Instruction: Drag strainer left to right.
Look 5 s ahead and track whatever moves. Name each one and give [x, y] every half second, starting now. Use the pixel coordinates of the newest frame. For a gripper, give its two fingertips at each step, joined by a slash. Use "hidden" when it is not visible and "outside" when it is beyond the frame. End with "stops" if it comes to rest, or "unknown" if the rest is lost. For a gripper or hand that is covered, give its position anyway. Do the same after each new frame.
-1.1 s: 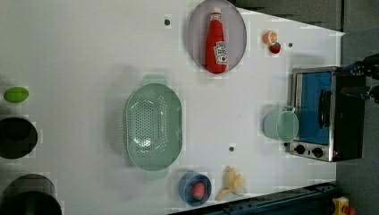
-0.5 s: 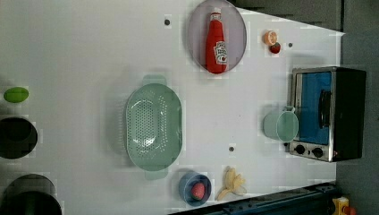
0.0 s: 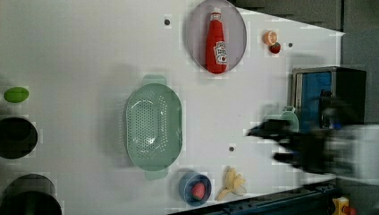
green oval strainer: [153, 127] [153, 127] [153, 127] [153, 127] [153, 127] [161, 126] [183, 117] [209, 117] [226, 117] [242, 117] [249, 116]
black robot gripper: [246, 134]/[272, 157] [190, 127]/[207, 157] [158, 124]/[168, 155] [154, 120]/[160, 149] [155, 116]/[161, 144] [167, 115]/[172, 142] [191, 106]/[194, 132] [213, 105]/[215, 130] [230, 105]/[232, 129] [246, 105]/[248, 128] [253, 105]/[255, 127]

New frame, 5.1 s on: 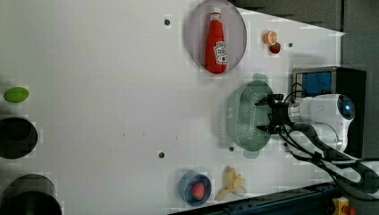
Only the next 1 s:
black robot gripper: [255, 105]/[256, 127] [257, 109]/[263, 132] [322, 96]/[327, 128]

